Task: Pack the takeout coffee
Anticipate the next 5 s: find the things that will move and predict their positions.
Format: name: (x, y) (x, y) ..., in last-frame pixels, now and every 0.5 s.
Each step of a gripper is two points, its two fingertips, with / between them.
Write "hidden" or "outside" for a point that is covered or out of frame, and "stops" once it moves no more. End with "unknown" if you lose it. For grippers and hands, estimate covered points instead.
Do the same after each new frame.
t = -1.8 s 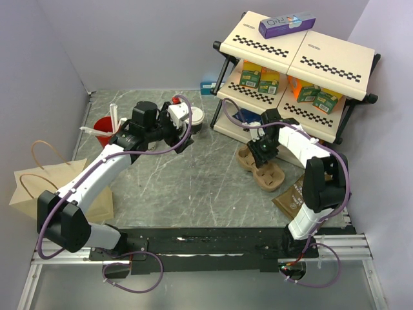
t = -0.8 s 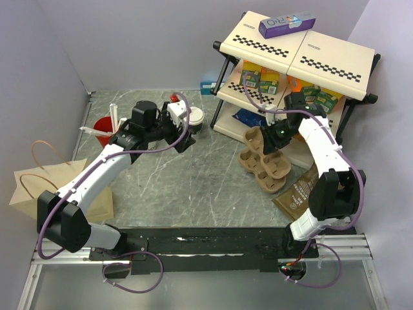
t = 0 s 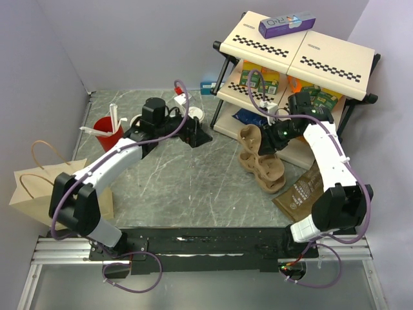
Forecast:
cardboard cup carrier: (261, 152) (240, 174) (231, 176) (235, 178) (241, 183) stops
robot's left gripper: (201, 127)/(212, 138) (188, 123)/(201, 133) (149, 107)/(168, 115) (150, 107)/(169, 114) (152, 103)/(170, 111) (108, 88)/(133, 102) (21, 105)/(54, 124) (3, 143)/(31, 164) (28, 155)/(51, 170) (47, 169)/(62, 179) (62, 170)/(68, 173)
robot's right gripper: (259, 153)/(263, 150) (238, 175)/(242, 171) (228, 176)/(233, 173) (240, 182)/(245, 177) (239, 183)/(246, 175) (233, 179)/(245, 165) (223, 170)/(235, 156) (221, 172)/(232, 160) stops

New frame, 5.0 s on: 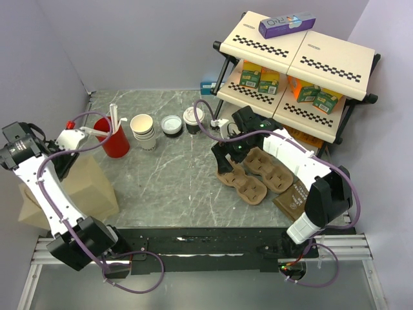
brown paper bag: (68, 191) (91, 176) (111, 163) (120, 158) (124, 158) (129, 160) (143, 157) (149, 158) stops
robot's left gripper: (60, 170)/(67, 174) (91, 162)/(95, 165) (94, 150)/(98, 153) (101, 148)/(114, 156) (101, 150)/(111, 154) (109, 155)/(109, 155) (120, 153)/(120, 153) (128, 151)/(128, 151) stops
robot's right gripper: (219, 172)/(230, 160) (218, 165)/(230, 152) (222, 162)/(234, 150) (221, 165)/(233, 153) (220, 166)/(232, 155) (230, 171)/(238, 161) (240, 184)/(248, 173) (240, 185)/(246, 176) (239, 182)/(243, 175) (238, 184)/(243, 176) (237, 185)/(243, 178)

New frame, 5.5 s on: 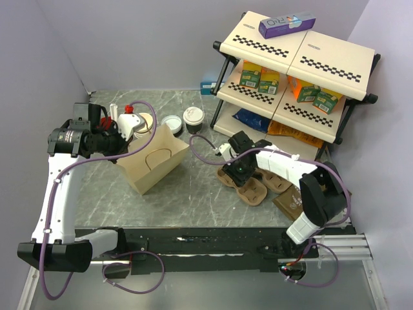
brown paper bag: (152, 159) (155, 160) (158, 162) (162, 163) (166, 159) (168, 158) (163, 158) (166, 164) (172, 169) (179, 168) (178, 163)
cardboard cup carrier: (243, 185) (239, 164) (236, 143) (232, 122) (196, 137) (172, 140) (168, 151) (176, 159) (184, 164) (190, 156) (187, 150)
robot's left gripper: (128, 153)/(128, 153) (128, 153)/(128, 153) (133, 152)/(133, 152) (143, 153)/(143, 153) (145, 145)/(145, 145) (147, 146)/(147, 146) (146, 151)/(146, 151) (150, 153)/(150, 153) (156, 157)/(156, 157) (156, 156)/(156, 156) (154, 150)/(154, 150)
robot's right gripper: (238, 185)/(243, 179) (237, 184)/(242, 179) (242, 188)/(247, 182) (233, 127)/(237, 118) (196, 146)/(196, 134) (176, 144)/(175, 132) (172, 155)/(171, 144) (184, 163)/(182, 152) (193, 167)/(192, 157) (200, 161)/(200, 151) (193, 156)/(193, 146)

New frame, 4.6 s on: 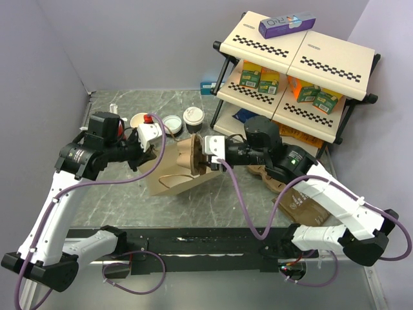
brown paper bag: (181, 168) (177, 162) (175, 159) (169, 155) (167, 153) (168, 153) (169, 152) (170, 152) (170, 152) (173, 154) (179, 158)
cardboard cup carrier: (192, 154) (186, 149) (193, 138) (230, 171) (242, 186) (239, 191) (237, 195) (237, 196) (237, 197) (232, 161) (220, 112)
robot's left gripper: (156, 156)/(156, 156) (154, 148)/(154, 148) (154, 147)/(154, 147) (146, 148)/(146, 148) (146, 145)/(146, 145) (148, 146)/(148, 146) (148, 146)/(148, 146) (148, 145)/(148, 145) (148, 145)/(148, 145) (152, 144)/(152, 144) (160, 147)/(160, 147)
robot's right gripper: (199, 161)/(199, 150) (193, 155)/(193, 145) (194, 136)/(195, 123) (239, 156)/(242, 147) (239, 190)/(241, 183) (237, 196)/(239, 187) (233, 196)/(236, 187) (233, 198)/(236, 189) (233, 199)/(235, 192) (239, 178)/(243, 172) (219, 118)/(222, 107)

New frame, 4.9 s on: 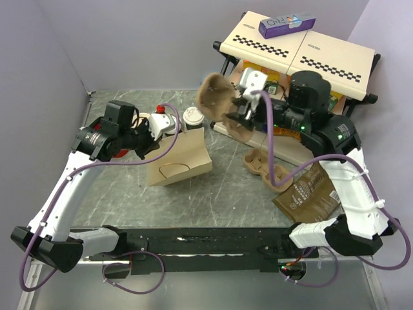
brown paper bag: (179, 158) (179, 160) (183, 165) (186, 165) (182, 163) (184, 165) (189, 168) (188, 166) (185, 160) (188, 158) (196, 163)
cardboard cup carrier: (224, 107) (197, 142) (195, 146) (184, 153) (184, 159) (191, 151) (196, 149) (196, 150) (193, 156) (196, 157) (201, 165)
robot's left gripper: (160, 146)/(160, 146) (161, 147)/(161, 147) (163, 153)/(163, 153) (166, 154)/(166, 154) (167, 152)/(167, 152) (164, 153)/(164, 153) (164, 155)/(164, 155) (165, 150)/(165, 150) (166, 148)/(166, 148) (170, 149)/(170, 149) (175, 150)/(175, 150)
robot's right gripper: (226, 114)/(231, 103) (202, 148)/(202, 138) (202, 150)/(202, 139) (190, 156)/(188, 145) (190, 163)/(188, 153) (197, 155)/(196, 145) (206, 158)/(206, 148) (201, 152)/(202, 143) (199, 160)/(198, 151) (204, 162)/(201, 154) (206, 165)/(202, 157)

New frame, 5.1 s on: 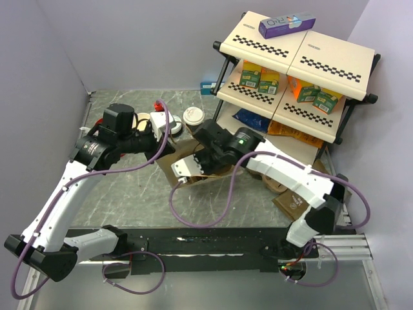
brown paper bag: (197, 163) (197, 168) (198, 169) (196, 174) (198, 171) (205, 167) (202, 168) (199, 168) (197, 167) (205, 175) (214, 186)
cardboard cup carrier: (202, 167) (197, 172) (198, 173) (195, 177) (197, 175) (203, 171) (201, 172) (200, 174) (200, 174) (206, 178) (212, 182)
robot's left gripper: (175, 150)/(175, 150) (178, 153)/(178, 153) (180, 153)/(180, 153) (180, 156)/(180, 156) (181, 154)/(181, 154) (184, 146)/(184, 146) (182, 152)/(182, 152) (180, 153)/(180, 153) (180, 151)/(180, 151) (187, 167)/(187, 167) (197, 181)/(197, 181)
robot's right gripper: (207, 166)/(203, 159) (211, 166)/(207, 159) (213, 169)/(210, 162) (212, 172)/(209, 164) (215, 175)/(211, 162) (215, 174)/(212, 156) (207, 158)/(207, 158) (218, 149)/(222, 123) (215, 179)/(211, 157) (228, 211)/(221, 195) (232, 220)/(227, 209)

